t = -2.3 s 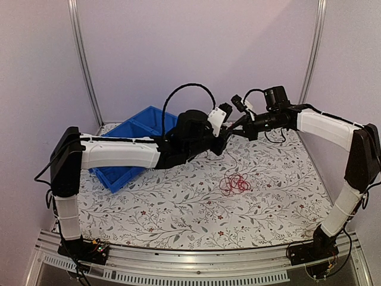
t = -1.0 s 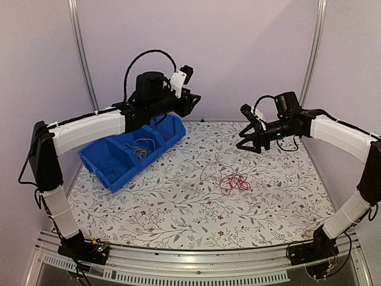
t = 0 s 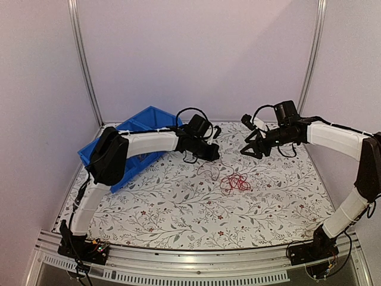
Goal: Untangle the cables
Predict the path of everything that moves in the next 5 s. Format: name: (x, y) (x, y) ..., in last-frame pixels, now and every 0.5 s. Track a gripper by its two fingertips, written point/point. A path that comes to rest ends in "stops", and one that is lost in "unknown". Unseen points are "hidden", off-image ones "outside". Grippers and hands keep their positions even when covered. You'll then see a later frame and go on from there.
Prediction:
thin red cable: (214, 170) (191, 139) (161, 114) (159, 122) (160, 126) hidden (161, 128) stops
thin red cable: (235, 184) (235, 183) (234, 182) (234, 182) (234, 182) (234, 182) (234, 182) (236, 176) (246, 157) (273, 132) (264, 145)
robot's left gripper: (218, 157)/(218, 157) (196, 105)/(197, 105) (161, 88)/(162, 88) (157, 100)/(157, 100) (147, 111)/(156, 111) (210, 147)/(217, 152) (216, 175)/(223, 180) (225, 179)/(226, 180) (201, 182)/(201, 182) (176, 186)/(176, 187) (178, 176)/(186, 181)
robot's right gripper: (241, 152)/(246, 141) (241, 152)/(246, 142) (241, 154)/(246, 143) (241, 156)/(246, 145) (241, 158)/(245, 148) (243, 176)/(246, 167) (241, 180)/(244, 173) (240, 175)/(240, 174) (269, 128)/(269, 128) (296, 114)/(296, 114) (266, 133)/(266, 133)

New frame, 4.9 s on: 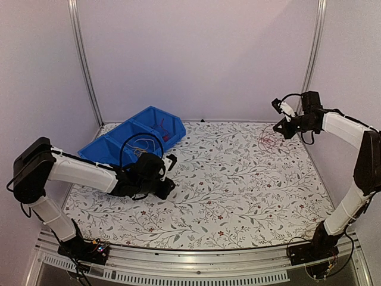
thin red cable: (271, 141) (234, 161) (229, 159) (229, 153) (225, 156) (242, 160) (258, 168) (237, 154) (231, 176) (218, 194) (218, 194)
robot's left gripper: (169, 184)/(175, 187) (216, 139)/(226, 146) (227, 149)/(232, 152) (232, 149)/(233, 149) (236, 142)/(236, 142) (243, 145)/(244, 146) (241, 97)/(242, 97) (243, 115)/(244, 116) (229, 142)/(229, 142) (211, 170)/(211, 171) (210, 169)/(211, 169)
robot's right gripper: (274, 128)/(274, 128) (242, 145)/(242, 145) (236, 146)/(236, 146) (233, 141)/(235, 137) (223, 142)/(225, 138) (223, 139)/(224, 138) (257, 144)/(260, 144) (250, 138)/(251, 135) (253, 157)/(253, 150) (235, 189)/(234, 180) (228, 194)/(226, 185)

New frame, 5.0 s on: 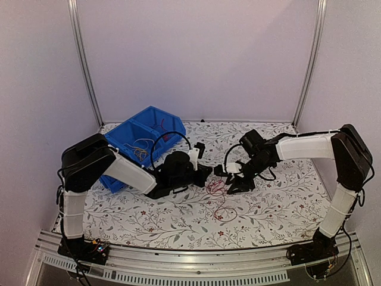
thin red cable: (218, 194) (218, 195) (221, 196) (206, 156) (194, 141) (169, 113) (188, 101) (164, 106) (160, 116) (160, 124) (162, 127)
robot's left gripper: (211, 169)/(211, 169) (209, 169)/(209, 169) (197, 166)/(197, 166) (164, 134)/(164, 134) (160, 98)/(160, 98) (178, 71)/(178, 71) (170, 55)/(170, 55) (168, 63)/(168, 63) (161, 76)/(161, 76) (154, 104)/(154, 104) (146, 113)/(156, 112)
robot's right gripper: (228, 194)/(226, 185) (224, 197)/(222, 188) (232, 190)/(232, 190) (267, 170)/(267, 170) (266, 168)/(267, 166) (255, 159)/(257, 152) (255, 162)/(258, 156) (255, 163)/(257, 157) (255, 165)/(257, 159) (255, 166)/(257, 160) (258, 153)/(263, 144)

